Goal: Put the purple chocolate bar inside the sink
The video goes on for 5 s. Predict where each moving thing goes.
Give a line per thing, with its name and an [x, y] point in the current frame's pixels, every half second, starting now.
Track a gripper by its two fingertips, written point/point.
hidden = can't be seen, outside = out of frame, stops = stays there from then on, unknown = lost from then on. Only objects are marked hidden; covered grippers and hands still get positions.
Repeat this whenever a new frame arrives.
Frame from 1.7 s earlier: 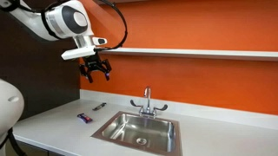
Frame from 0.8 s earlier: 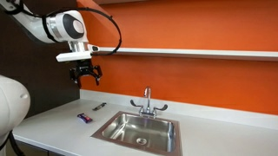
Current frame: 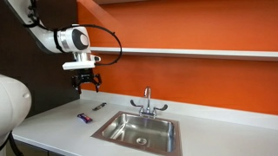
gripper: [98, 92]/[82, 94] [96, 98]/[81, 99] [91, 102]/[76, 104] [90, 107]/[75, 108] [91, 111]/[77, 112] [92, 113]/[78, 114] [92, 113]/[78, 114] [92, 113]/[78, 114] [92, 113]/[78, 115] [92, 113]/[79, 116] [91, 114]/[78, 118]

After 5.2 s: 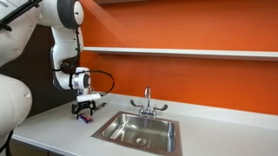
purple chocolate bar: [85, 118] [85, 118] [86, 118] [86, 116] [87, 114] [87, 112] [88, 110] [92, 110] [97, 114] [100, 116] [103, 117]
gripper: [91, 115]/[79, 119] [91, 115]/[79, 119] [90, 117]/[82, 120] [89, 117]/[85, 119] [89, 117]/[85, 118] [90, 112]/[85, 114] [91, 111]/[86, 112] [96, 111]/[91, 111] [101, 113]/[96, 113] [105, 116]/[100, 115] [108, 117]/[103, 117]

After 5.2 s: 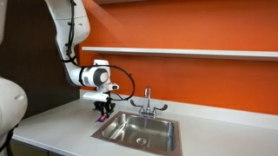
purple chocolate bar: [104, 117] [104, 117] [110, 120] [116, 123] [121, 127] [124, 132] [127, 137] stops
gripper: [108, 117]/[103, 117] [108, 117]/[103, 117] [112, 120]/[107, 119] [120, 123]/[115, 122] [126, 127]/[122, 126] [130, 133]/[125, 131] [130, 139]/[126, 137] [131, 140]/[127, 138] [133, 140]/[124, 136] [134, 134]/[123, 130] [131, 127]/[120, 124]

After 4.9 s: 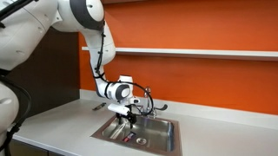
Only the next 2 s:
gripper: [132, 128]/[121, 124] [122, 125]/[110, 122] [112, 125]/[99, 123] [108, 127]/[96, 124] [108, 127]/[95, 125]

